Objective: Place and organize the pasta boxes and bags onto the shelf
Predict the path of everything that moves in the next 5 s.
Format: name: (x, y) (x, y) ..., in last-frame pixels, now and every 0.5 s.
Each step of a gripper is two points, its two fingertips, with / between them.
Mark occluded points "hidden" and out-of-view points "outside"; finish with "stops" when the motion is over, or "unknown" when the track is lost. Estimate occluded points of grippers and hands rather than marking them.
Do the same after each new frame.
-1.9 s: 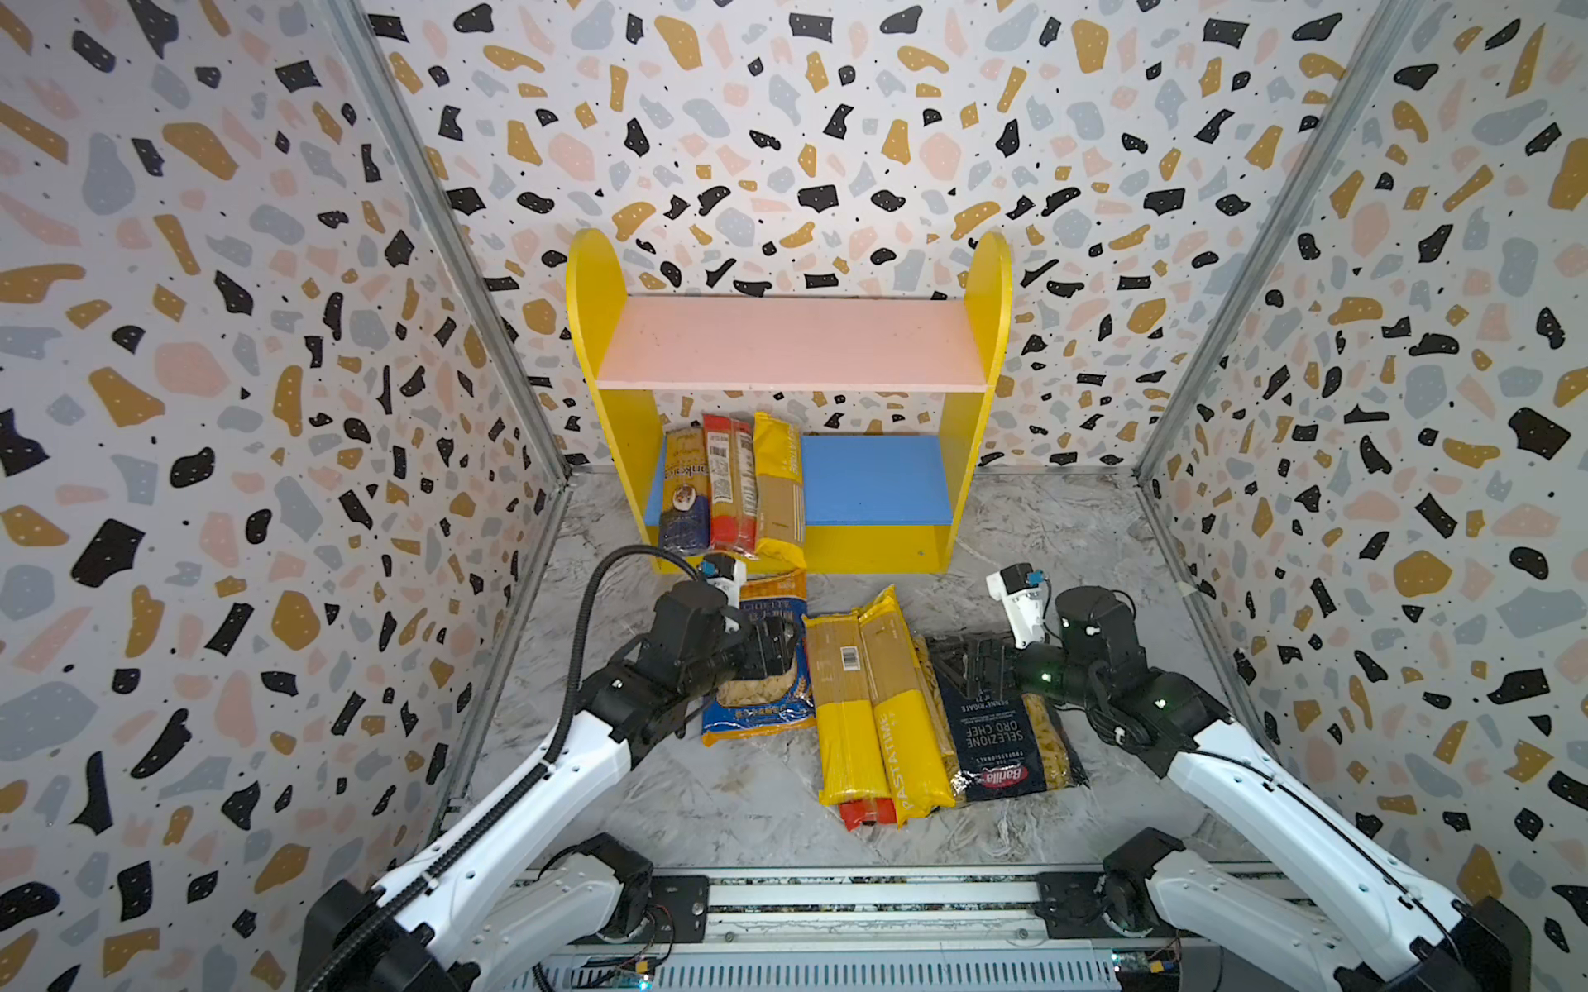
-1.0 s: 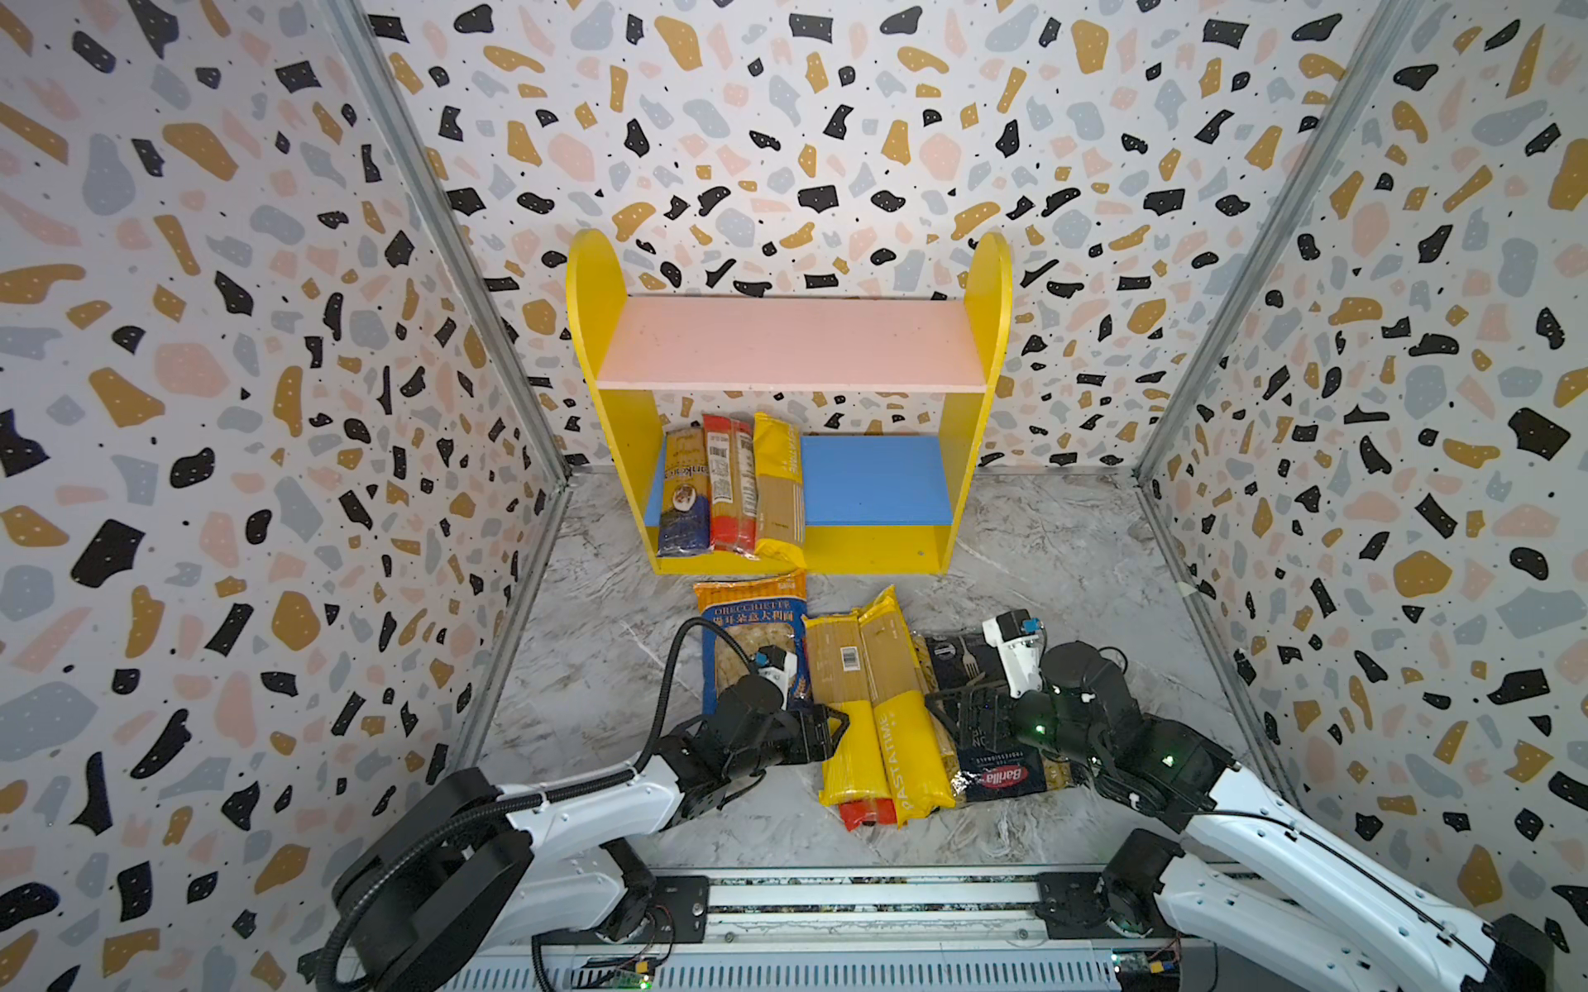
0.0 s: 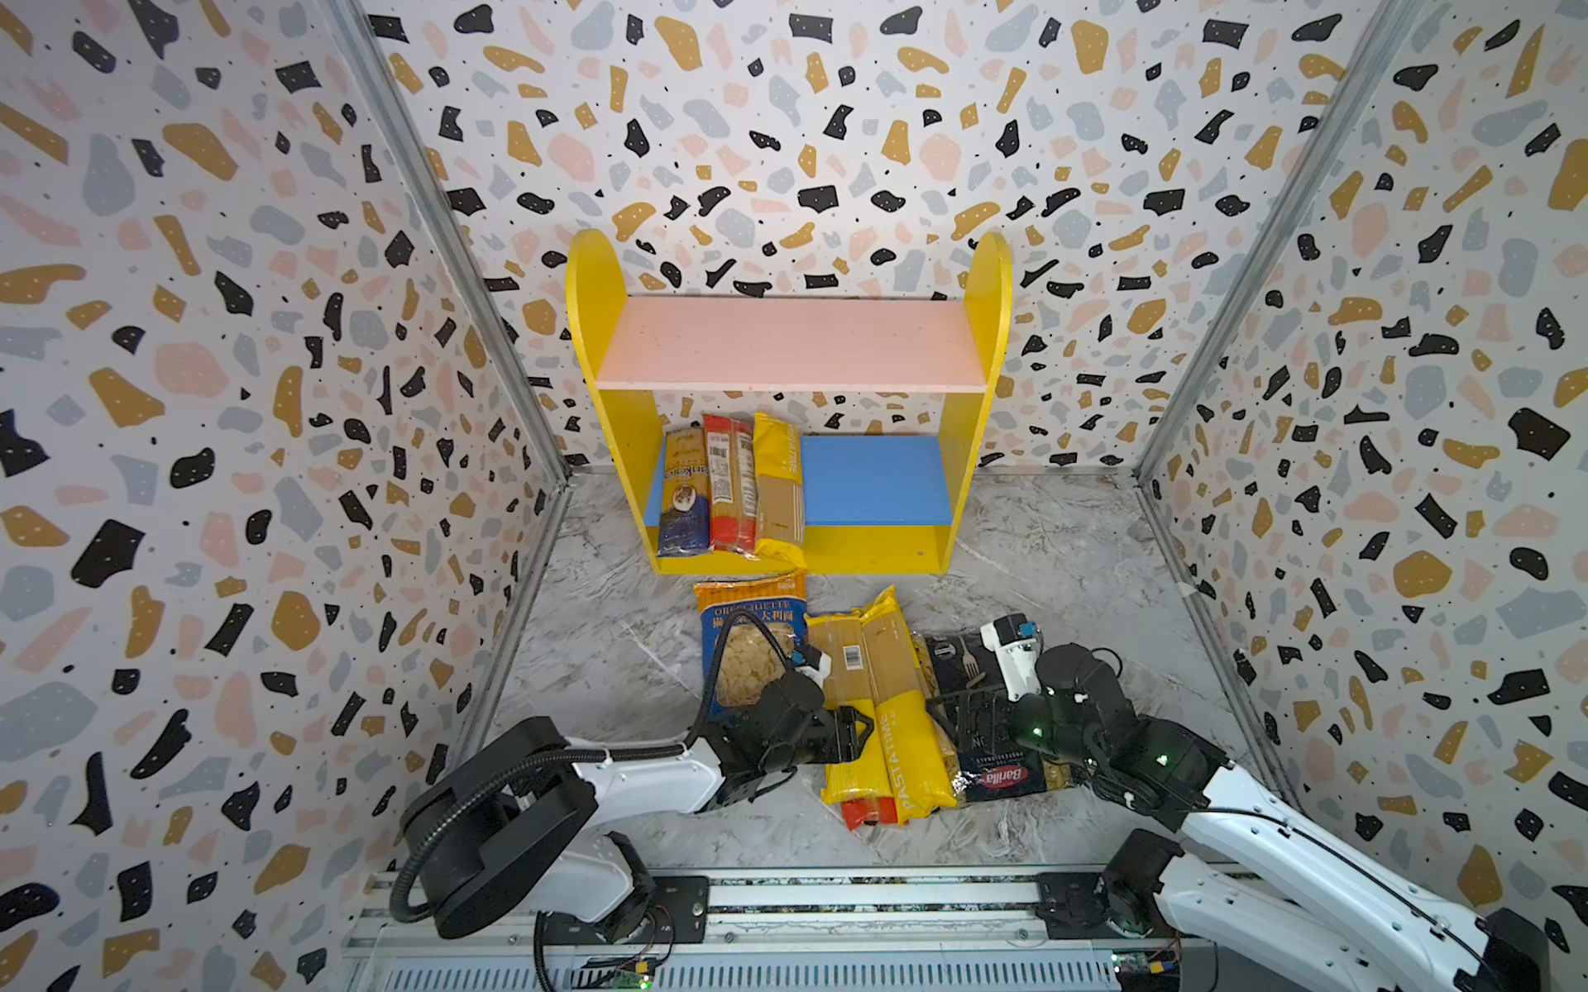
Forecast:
yellow spaghetti bag with barcode: (846, 707) (854, 707) (864, 709) (878, 707) (887, 707) (885, 712) (883, 714) (883, 716) (883, 714) (883, 692) (896, 655)
yellow spaghetti bag with lettering: (906, 717) (906, 717) (918, 715) (930, 710) (939, 709) (927, 724) (919, 732) stops
dark blue Barilla penne bag: (1000, 714) (1000, 714) (1008, 710) (1022, 705) stops
robot's left gripper: (837, 727)/(874, 727) (844, 723)/(883, 724) (861, 729)/(899, 731) (879, 727)/(908, 727) (891, 730)/(903, 729) (878, 733)/(887, 734) (878, 735)/(886, 736) (879, 736)/(886, 738) (880, 736)/(888, 738) (878, 715)/(886, 718) (893, 682)/(901, 684)
robot's right gripper: (927, 706)/(977, 694) (928, 710)/(977, 698) (938, 709)/(987, 698) (943, 709)/(992, 699) (944, 712)/(993, 702) (943, 714)/(991, 704) (937, 721)/(985, 712) (913, 723)/(953, 715) (897, 720)/(930, 712) (899, 714)/(930, 705) (898, 731)/(920, 721)

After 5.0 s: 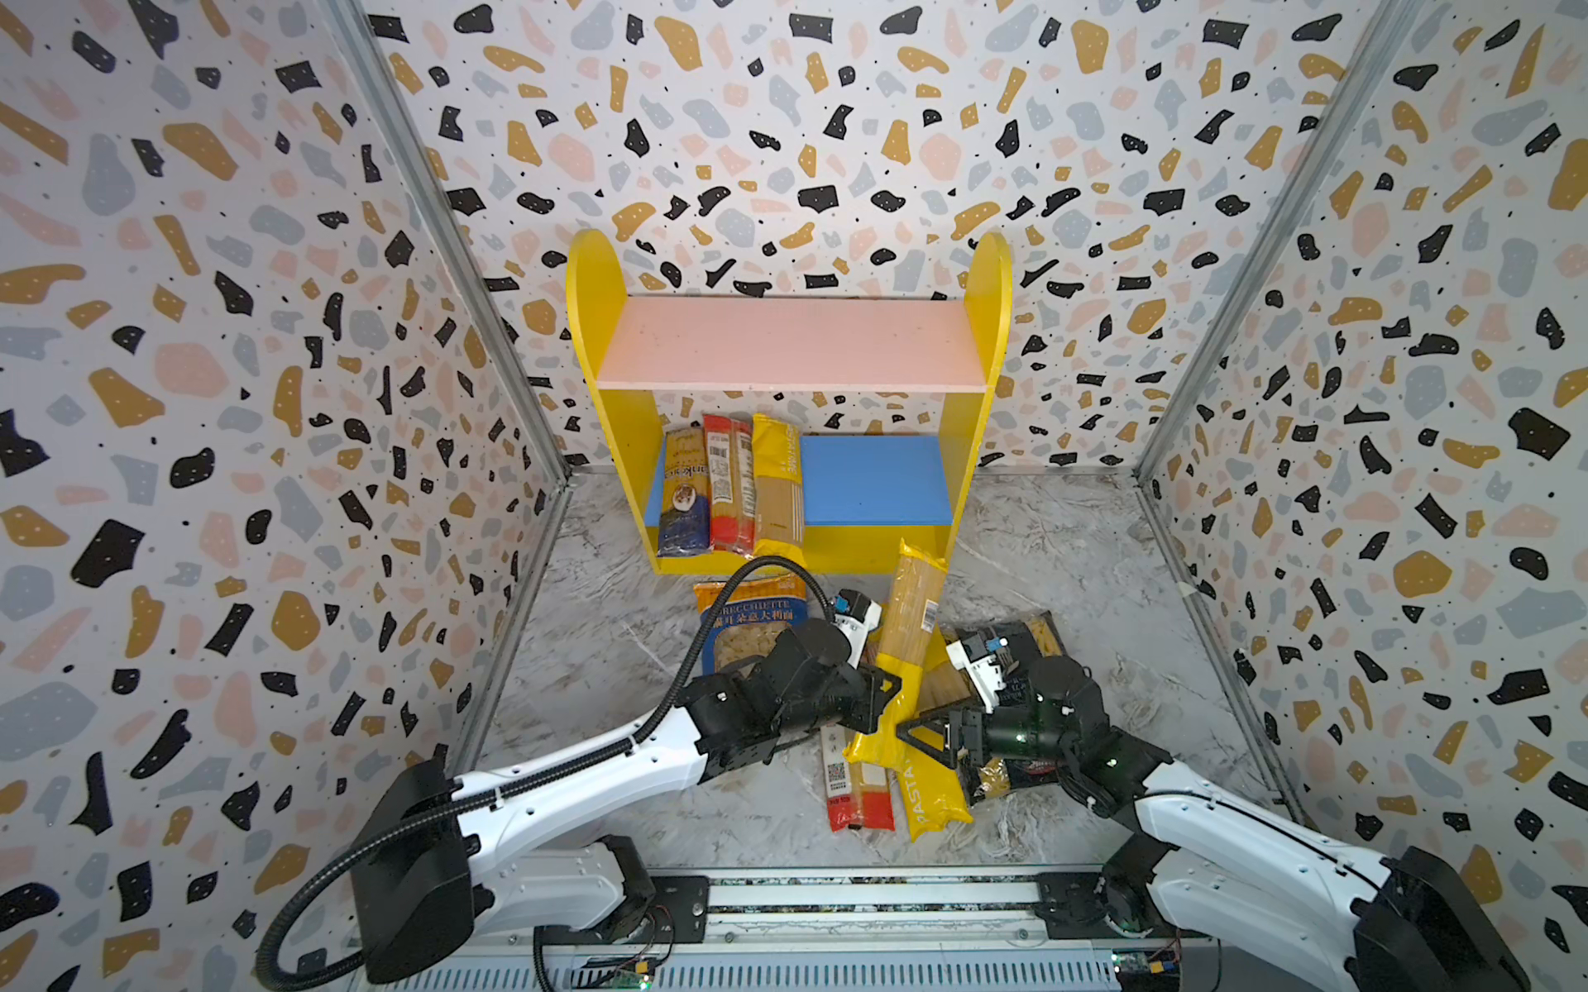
yellow spaghetti bag with barcode: (896, 655) (900, 650) (906, 641) (911, 632) (903, 626) (882, 615) (860, 609) (848, 596) (838, 543) (839, 505) (837, 484)
robot's left gripper: (893, 682)/(901, 684) (895, 679)/(904, 682) (906, 667)/(914, 669) (909, 658)/(916, 660) (907, 659)/(914, 660) (862, 633)/(896, 637) (828, 612)/(863, 611) (828, 580)/(862, 576) (806, 565)/(848, 562) (713, 591)/(765, 587) (699, 618)/(752, 612)
robot's right gripper: (898, 731)/(920, 721) (893, 729)/(905, 718) (886, 730)/(895, 719) (891, 717)/(897, 712) (890, 717)/(895, 713) (874, 687)/(878, 683) (866, 670)/(870, 670) (860, 644)/(862, 648) (850, 593)/(851, 597) (839, 550)/(842, 554) (837, 510)/(841, 514)

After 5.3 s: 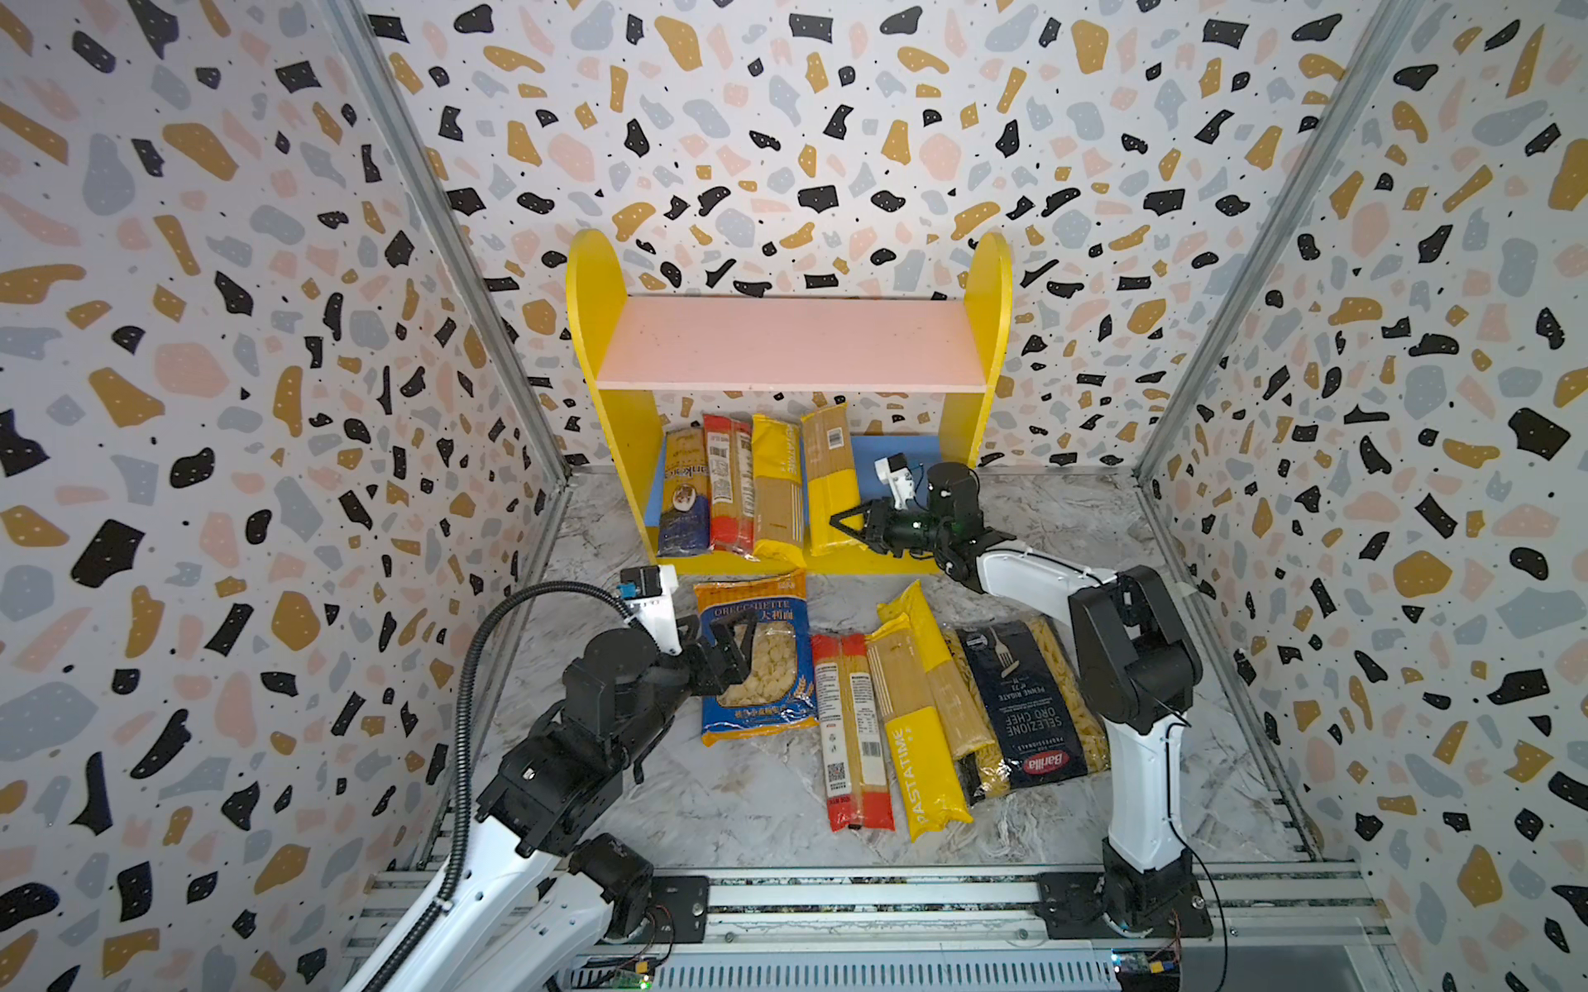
robot's left gripper: (698, 617)/(752, 612) (693, 617)/(748, 614) (692, 623)/(748, 620) (694, 624)/(751, 622) (668, 631)/(734, 623) (679, 686)/(738, 673) (677, 713)/(732, 697) (660, 725)/(716, 709) stops
robot's right gripper: (829, 519)/(834, 523) (821, 519)/(827, 524) (817, 511)/(834, 518) (829, 488)/(863, 496) (853, 561)/(894, 561) (891, 711)/(944, 691) (903, 794)/(961, 765) (903, 804)/(961, 778) (903, 791)/(927, 782) (931, 795)/(947, 791) (935, 789)/(948, 788)

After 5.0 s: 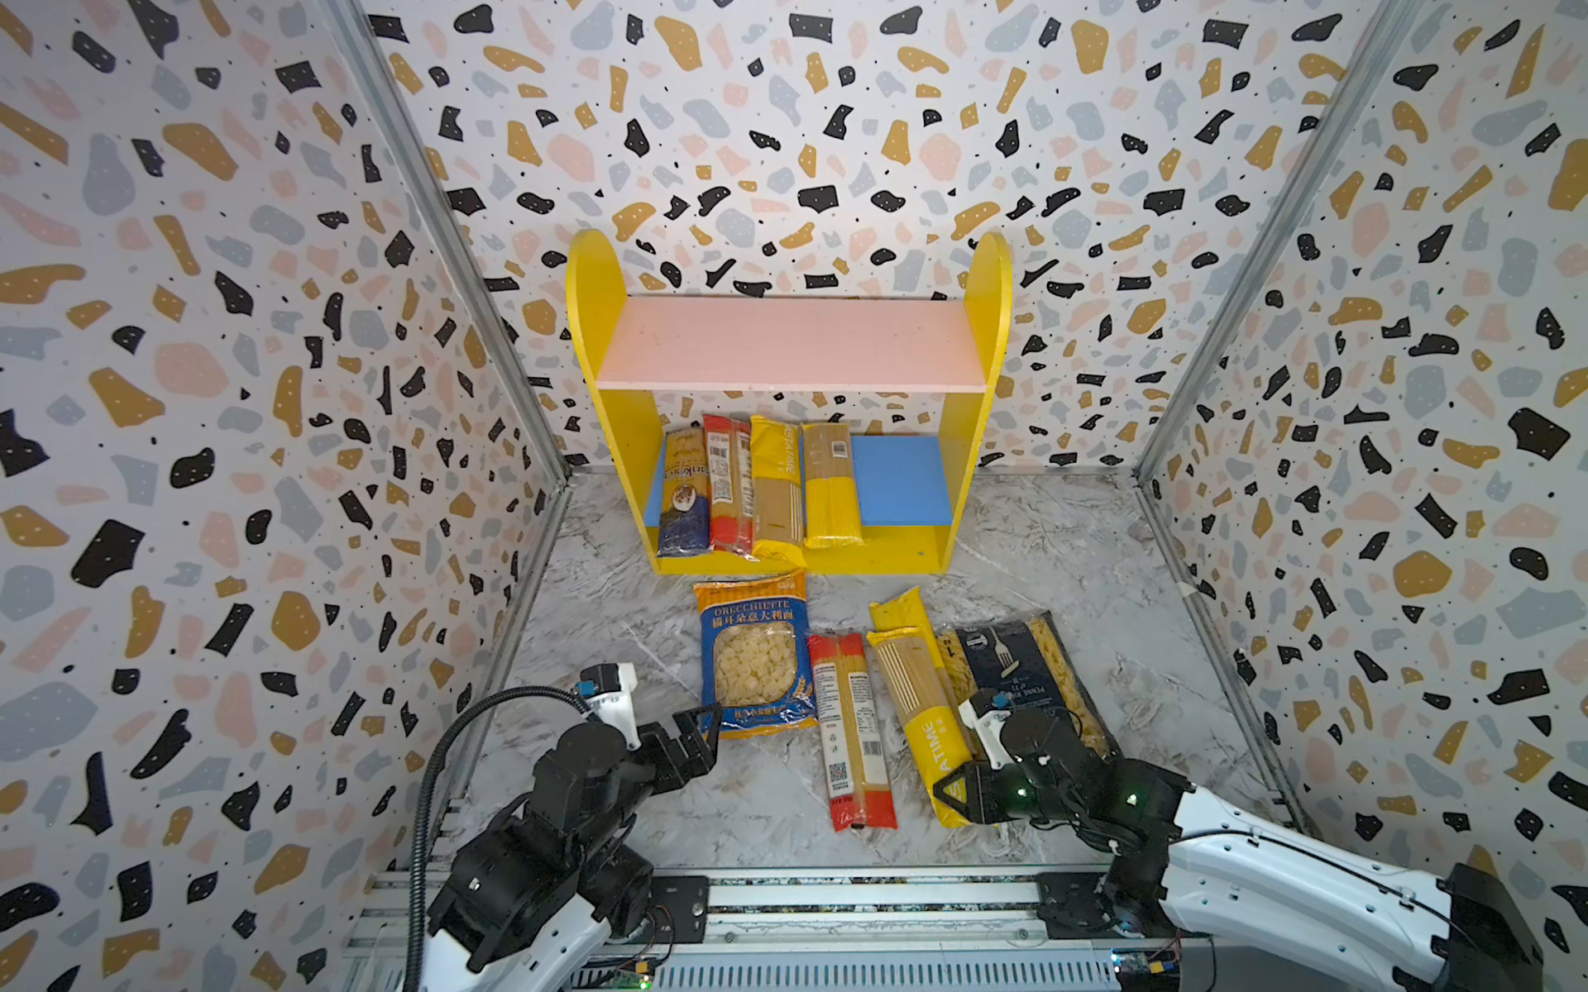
yellow spaghetti bag with lettering: (925, 724) (919, 691) (923, 615) (913, 549) (891, 497) (883, 473) stops
robot's left gripper: (662, 725)/(720, 707) (665, 706)/(724, 689) (689, 688)/(748, 673) (710, 661)/(768, 649) (720, 648)/(779, 638) (723, 646)/(783, 638) (722, 645)/(782, 637) (720, 644)/(780, 636) (703, 648)/(765, 638) (686, 698)/(744, 680) (715, 708)/(768, 688)
robot's right gripper: (935, 789)/(948, 788) (927, 761)/(939, 760) (925, 676)/(937, 677) (908, 592)/(921, 593) (887, 552)/(900, 553) (878, 526)/(890, 528) (875, 512)/(898, 515) (875, 493)/(908, 496) (886, 514)/(923, 515) (917, 588)/(958, 582) (985, 669)/(1046, 679)

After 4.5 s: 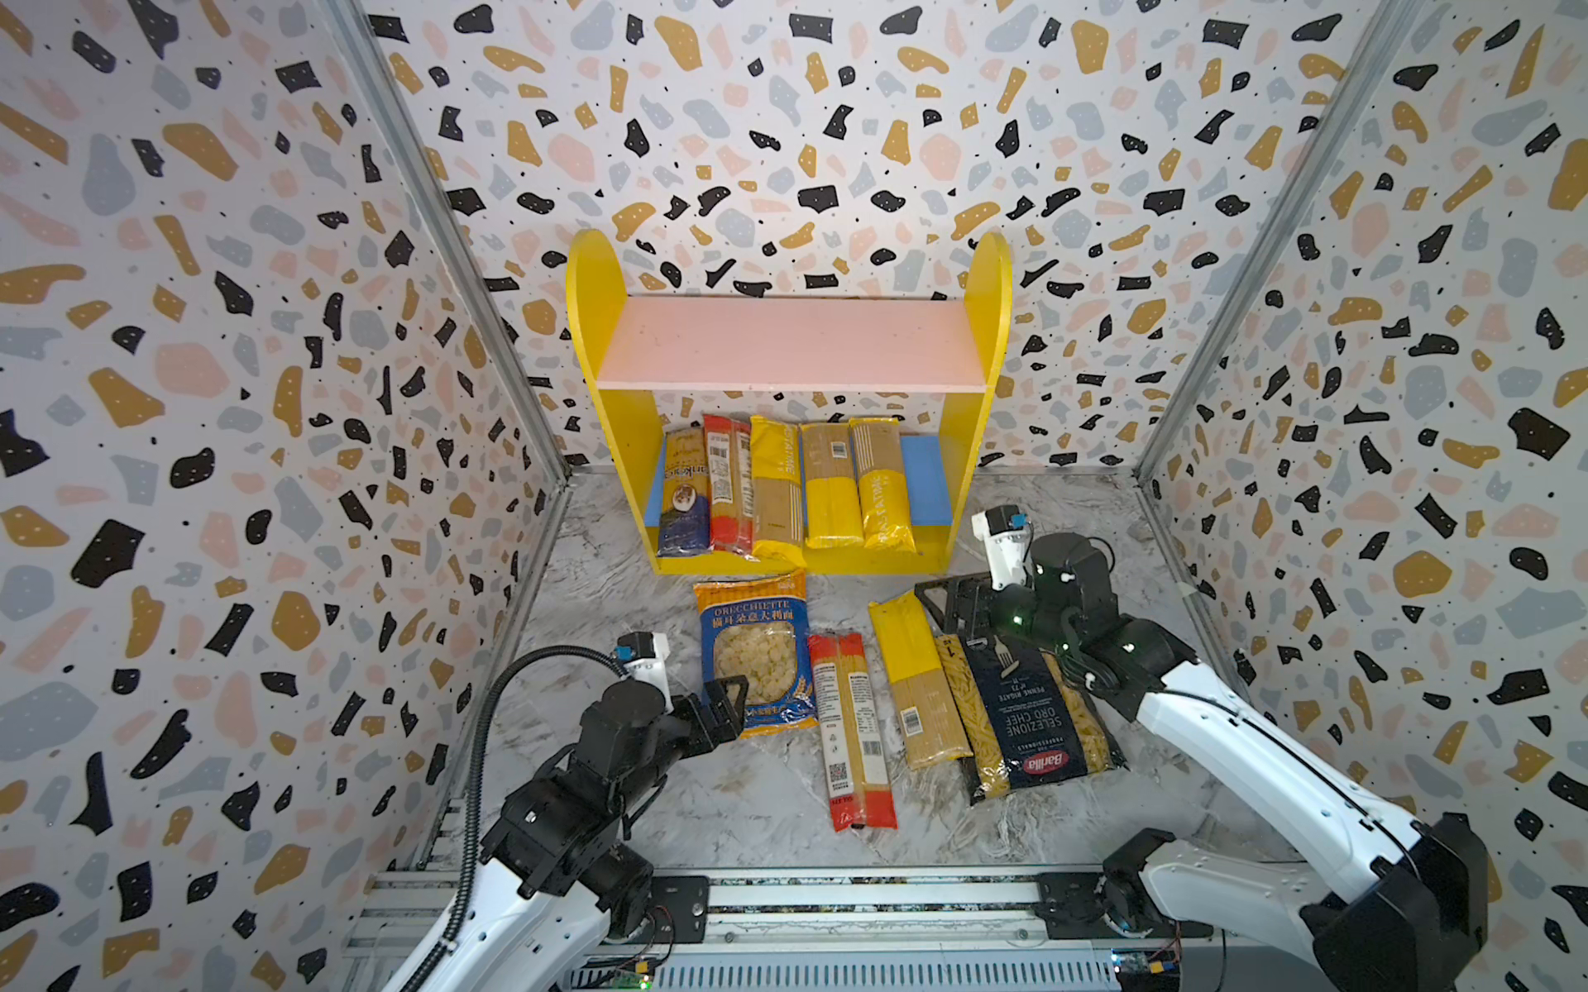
yellow spaghetti bag with barcode: (918, 677) (918, 677) (918, 677) (912, 677) (885, 675) (878, 674) (878, 673) (878, 672) (867, 668) (853, 661) (840, 654)
red spaghetti pack: (851, 729) (851, 729) (851, 729) (851, 729) (829, 729) (824, 729) (824, 729) (824, 729) (812, 726) (801, 723) (792, 721)
dark blue Barilla penne bag: (1032, 704) (1032, 704) (1032, 704) (1018, 704) (973, 710) (963, 711) (963, 710) (963, 709) (947, 704) (930, 695) (914, 689)
blue orecchiette bag: (754, 657) (754, 657) (754, 657) (754, 657) (744, 655) (741, 654) (740, 653) (740, 652) (728, 651) (716, 649) (706, 645)
robot's left gripper: (686, 698)/(744, 680) (715, 708)/(768, 688) (793, 706)/(848, 700) (835, 684)/(890, 683) (844, 689)/(894, 691) (891, 694)/(940, 701) (921, 699)/(963, 707) (892, 697)/(934, 707) (850, 712)/(877, 716) (840, 707)/(863, 710) (831, 702)/(852, 704)
robot's right gripper: (917, 588)/(958, 582) (985, 669)/(1046, 679) (1043, 674)/(1100, 707) (1022, 678)/(1072, 709) (951, 710)/(998, 725) (986, 715)/(1034, 740) (979, 718)/(1021, 742) (970, 714)/(1007, 736) (948, 717)/(982, 732) (916, 708)/(950, 717) (902, 707)/(927, 712)

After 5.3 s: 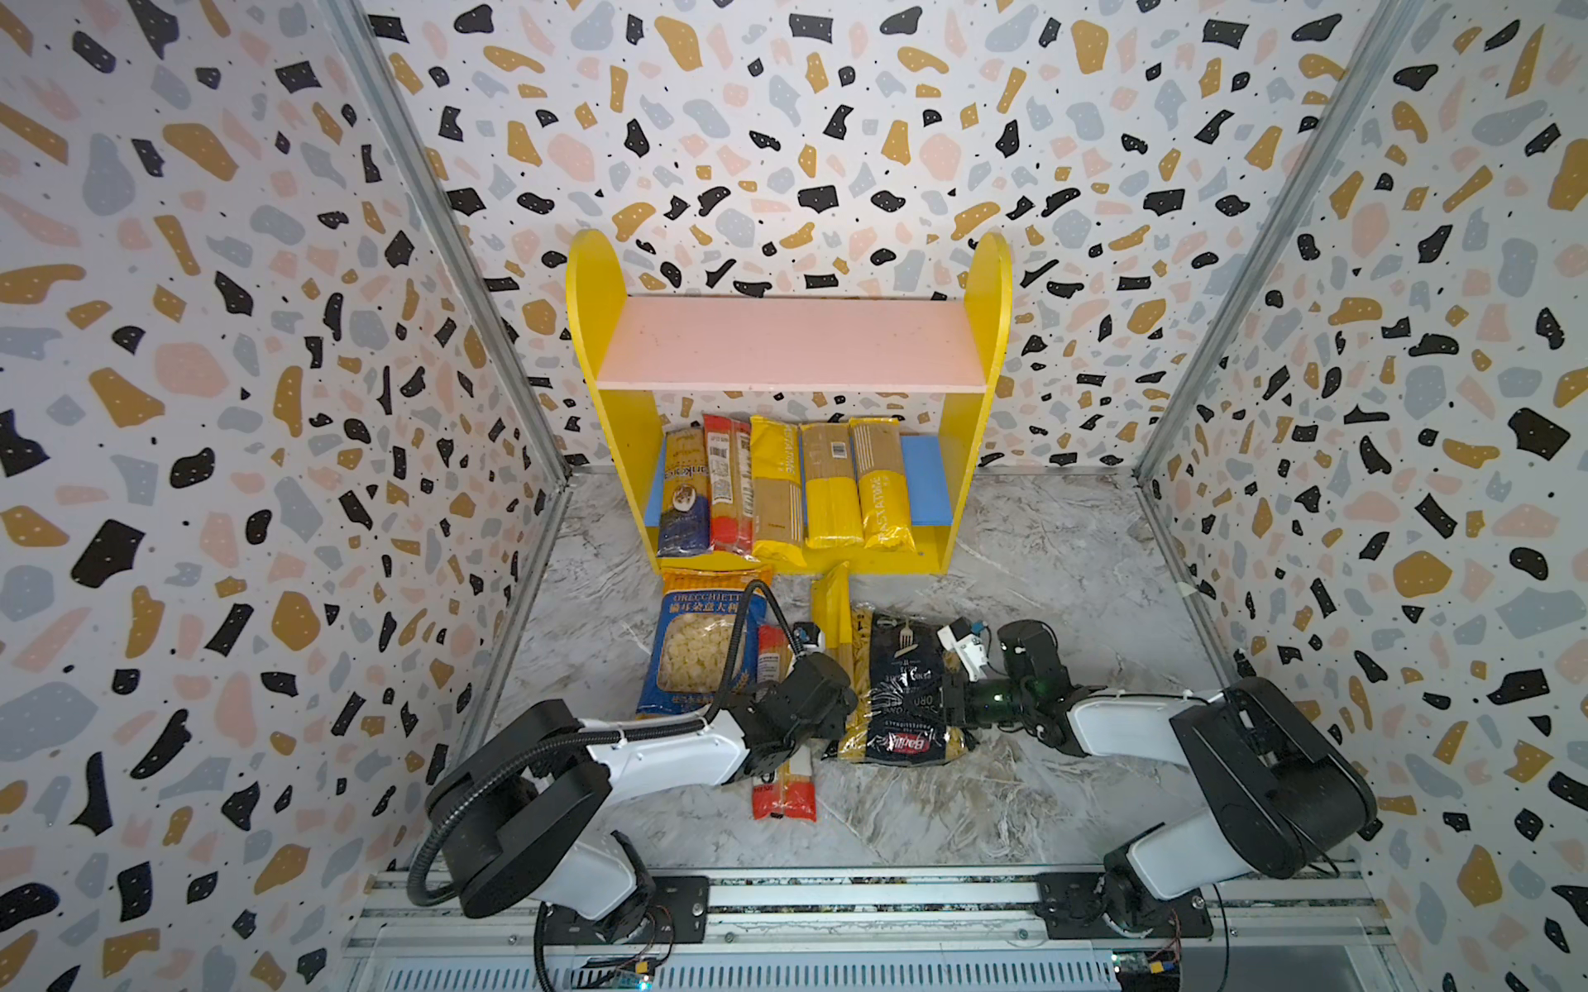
dark blue Barilla penne bag: (903, 689) (911, 719) (924, 730) (931, 730) (909, 682) (879, 624) (823, 523) (789, 418) (825, 386) (861, 354) (868, 347)
robot's left gripper: (821, 699)/(843, 700) (809, 714)/(837, 716) (788, 707)/(822, 709) (787, 707)/(822, 708) (766, 699)/(812, 698) (718, 701)/(781, 690) (722, 687)/(785, 677) (736, 660)/(799, 652) (750, 646)/(811, 639) (763, 641)/(821, 635) (819, 498)/(865, 490)
robot's right gripper: (902, 706)/(914, 709) (915, 733)/(923, 738) (938, 736)/(943, 740) (940, 733)/(944, 738) (921, 692)/(925, 694) (886, 625)/(890, 627) (830, 519)/(834, 519) (818, 404)/(819, 406) (893, 337)/(894, 342) (892, 332)/(891, 339) (897, 347)/(898, 354)

